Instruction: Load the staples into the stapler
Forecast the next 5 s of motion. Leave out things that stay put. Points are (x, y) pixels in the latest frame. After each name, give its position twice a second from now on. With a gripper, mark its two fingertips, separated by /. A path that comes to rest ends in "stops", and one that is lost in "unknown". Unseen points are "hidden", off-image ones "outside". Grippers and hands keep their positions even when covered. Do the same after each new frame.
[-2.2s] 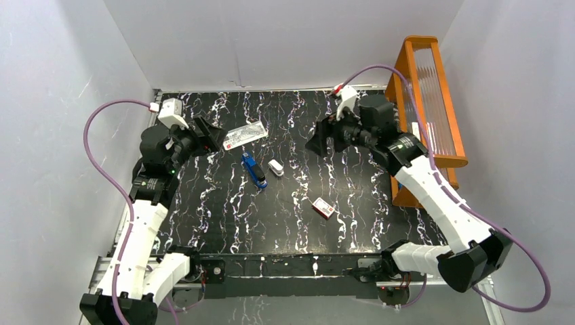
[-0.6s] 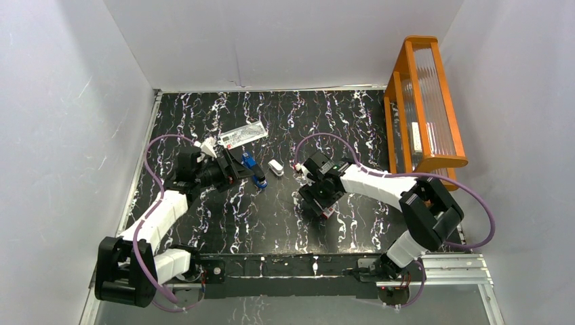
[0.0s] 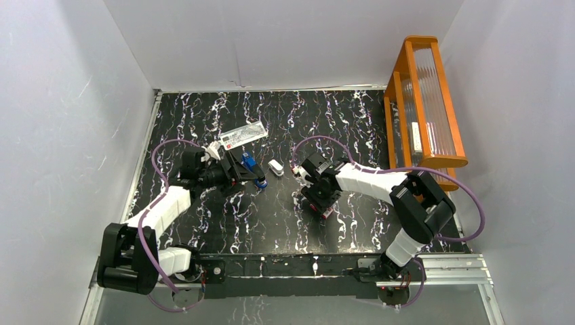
red and white staple box: (322, 208) (301, 209) (291, 216) (289, 218) (288, 219) stops
robot's left gripper: (247, 187)/(257, 178) (265, 208)/(269, 202) (274, 209)/(276, 206) (278, 213)/(279, 211) (279, 215)/(280, 214) (280, 216)/(280, 216) (280, 219)/(280, 219) (279, 220)/(279, 220) (276, 220)/(276, 220) (275, 220)/(278, 218) (277, 216)/(277, 216)
robot's right gripper: (319, 214)/(327, 206) (300, 213)/(304, 204) (292, 221)/(294, 212) (288, 223)/(290, 213) (288, 224)/(291, 214) (288, 224)/(290, 214) (285, 222)/(288, 210) (289, 223)/(294, 202) (296, 228)/(297, 209) (296, 223)/(297, 212) (297, 221)/(297, 214)

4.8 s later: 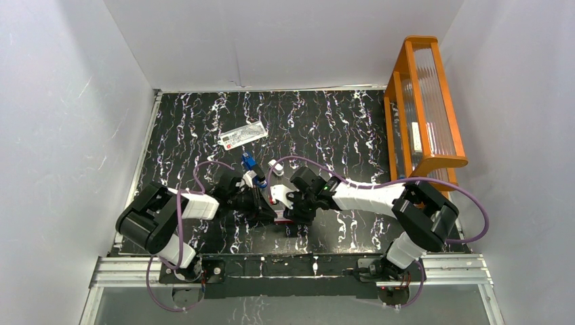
red and white staple box: (285, 216) (284, 215) (281, 213) (279, 213) (279, 215) (279, 215) (277, 215) (265, 212) (253, 209) (243, 204) (237, 199)
small tray of staples: hidden hidden hidden hidden hidden hidden hidden hidden (279, 214) (279, 214) (286, 203)
robot's left gripper: (276, 217)/(277, 217) (276, 215)/(276, 215) (273, 213)/(273, 213) (273, 214)/(273, 214) (273, 214)/(273, 214) (272, 214)/(272, 214) (269, 213)/(269, 213) (258, 208)/(258, 208) (245, 204)/(245, 204) (234, 202)/(234, 202) (230, 200)/(230, 200)
robot's right gripper: (296, 223)/(297, 212) (297, 220)/(297, 214) (297, 224)/(299, 209) (292, 222)/(292, 206) (291, 221)/(291, 211) (291, 221)/(291, 211) (292, 221)/(292, 211) (295, 222)/(294, 211) (296, 227)/(295, 206) (286, 222)/(288, 207) (293, 203)/(296, 193)

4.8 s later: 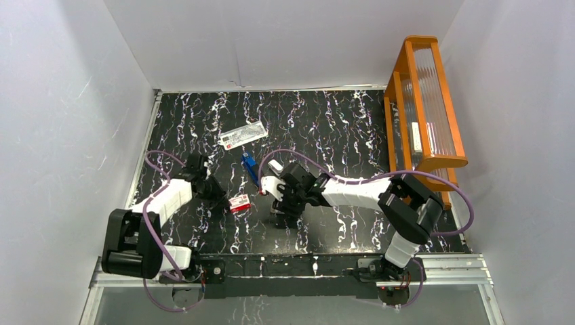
red and white staple box: (239, 203) (232, 192) (231, 192) (231, 192) (231, 192) (231, 192) (231, 192) (231, 192) (231, 192) hidden hidden
small tray of staples: (280, 211) (297, 187) stops
blue stapler: (254, 171) (254, 171) (254, 171) (254, 171) (254, 172) (259, 180) (266, 198) (267, 202) (272, 206) (278, 207) (279, 208)
robot's left gripper: (231, 204)/(231, 204) (223, 194)/(223, 193) (217, 188)/(228, 179) (248, 144)/(260, 153) (255, 163)/(256, 177) (260, 169)/(260, 178) (275, 196)/(274, 210) (279, 198)/(275, 214) (282, 204)/(281, 209) (287, 201)/(286, 206) (289, 201)/(289, 207)
robot's right gripper: (287, 213)/(289, 202) (300, 195)/(306, 182) (292, 186)/(305, 169) (288, 174)/(305, 168) (303, 179)/(319, 180) (302, 180)/(318, 181) (303, 184)/(319, 184) (305, 197)/(320, 198) (302, 203)/(312, 204) (297, 203)/(305, 205) (297, 205)/(300, 206)

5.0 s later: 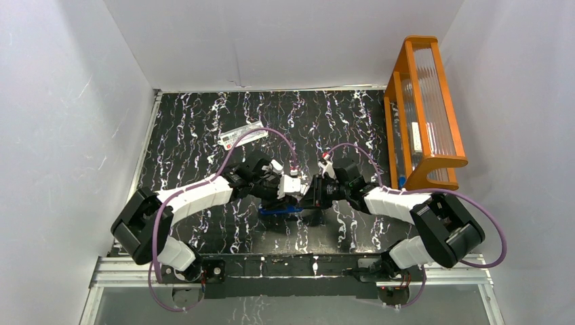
blue stapler: (279, 208) (282, 206) (282, 198) (282, 193) (280, 193) (272, 189) (267, 192) (267, 195) stops
robot's left gripper: (289, 201)/(288, 207) (283, 193)/(283, 198) (280, 183)/(280, 189) (278, 177)/(278, 183) (274, 176)/(274, 182) (272, 172)/(272, 179) (271, 170)/(272, 176) (273, 173)/(273, 179) stops
robot's right gripper: (298, 206)/(300, 206) (303, 207)/(306, 208) (305, 202)/(307, 203) (309, 199)/(311, 199) (311, 201)/(313, 201) (314, 207)/(316, 206) (313, 207)/(322, 202) (287, 202)/(294, 184) (262, 194)/(268, 177) (266, 193)/(272, 174) (266, 201)/(271, 178)

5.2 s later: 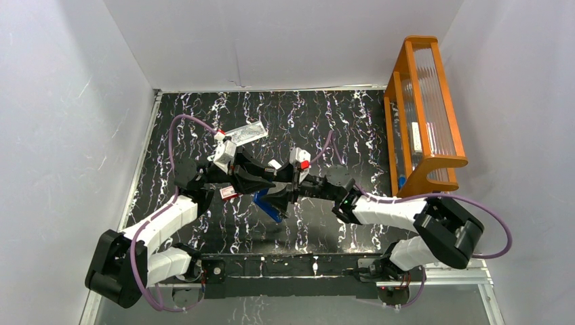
blue stapler: (269, 198) (271, 202) (271, 204) (263, 194) (258, 197) stops
robot's left gripper: (276, 176)/(276, 183) (276, 175)/(275, 182) (257, 152)/(263, 170) (189, 157)/(212, 151) (193, 174)/(215, 166) (199, 178)/(221, 172) (198, 177)/(220, 171) (197, 178)/(219, 172) (230, 159)/(247, 163) (283, 150)/(285, 170) (287, 157)/(283, 169)
robot's right gripper: (259, 198)/(264, 178) (256, 192)/(258, 184) (259, 194)/(262, 187) (247, 173)/(254, 170) (250, 178)/(257, 176) (250, 181)/(257, 179) (247, 182)/(256, 179) (241, 183)/(260, 177) (282, 178)/(301, 175) (308, 183)/(325, 185) (309, 189)/(325, 190)

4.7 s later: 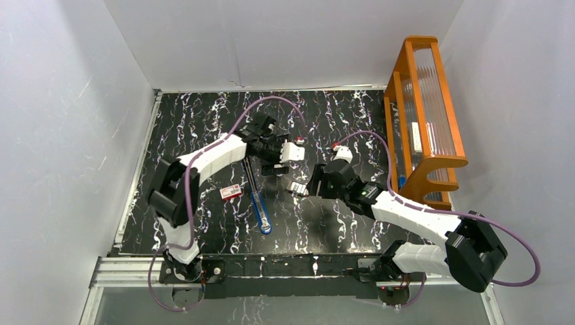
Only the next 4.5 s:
small white stapler: (276, 168) hidden hidden (293, 165) (293, 166) (287, 165) (280, 163) (278, 168) stops
robot's left gripper: (283, 154)/(281, 172) (285, 161)/(281, 172) (282, 168)/(281, 171) (292, 162)/(291, 166) (298, 166)/(296, 170) (292, 163)/(290, 167) (286, 162)/(285, 167) (285, 168)/(283, 173) stops
robot's right gripper: (308, 185)/(325, 187) (309, 189)/(326, 191) (310, 190)/(326, 192) (301, 182)/(315, 184) (297, 172)/(304, 173) (301, 176)/(303, 177) (302, 181)/(310, 182) (283, 192)/(293, 170) (273, 190)/(280, 171) (274, 183)/(278, 174)

